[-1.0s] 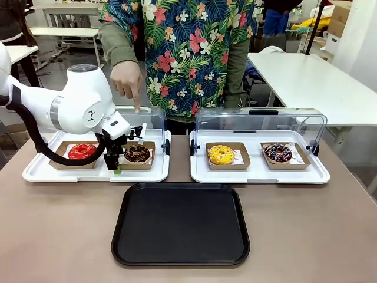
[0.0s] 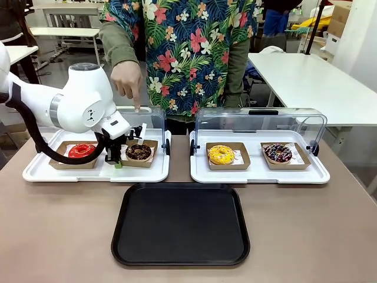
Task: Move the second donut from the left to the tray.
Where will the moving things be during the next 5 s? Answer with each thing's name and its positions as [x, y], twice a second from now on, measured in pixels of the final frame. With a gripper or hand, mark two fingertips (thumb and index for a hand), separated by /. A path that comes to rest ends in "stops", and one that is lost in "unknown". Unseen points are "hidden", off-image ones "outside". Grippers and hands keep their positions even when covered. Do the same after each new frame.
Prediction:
chocolate sprinkle donut in paper box: [138, 153] [137, 151] [137, 151] [137, 142] [137, 140] [153, 170] [169, 190] [185, 205] [188, 209] stops
human hand: [140, 93]/[138, 111] [154, 94]/[154, 103] outside outside outside outside outside outside outside outside outside
robot's left gripper: [119, 167]/[120, 163] [120, 165]/[120, 165] [121, 165]/[121, 165] [120, 155]/[120, 154] [120, 156]/[120, 156] [133, 187]/[133, 186] [152, 209]/[152, 209] [165, 225]/[165, 224] [168, 231]/[168, 230] [169, 232]/[170, 230] [171, 235]/[172, 221]

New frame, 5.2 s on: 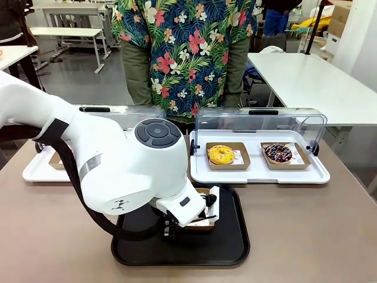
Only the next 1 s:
robot's left gripper: [170, 241]/[173, 210] [172, 230]/[175, 197] [165, 229]/[169, 194]

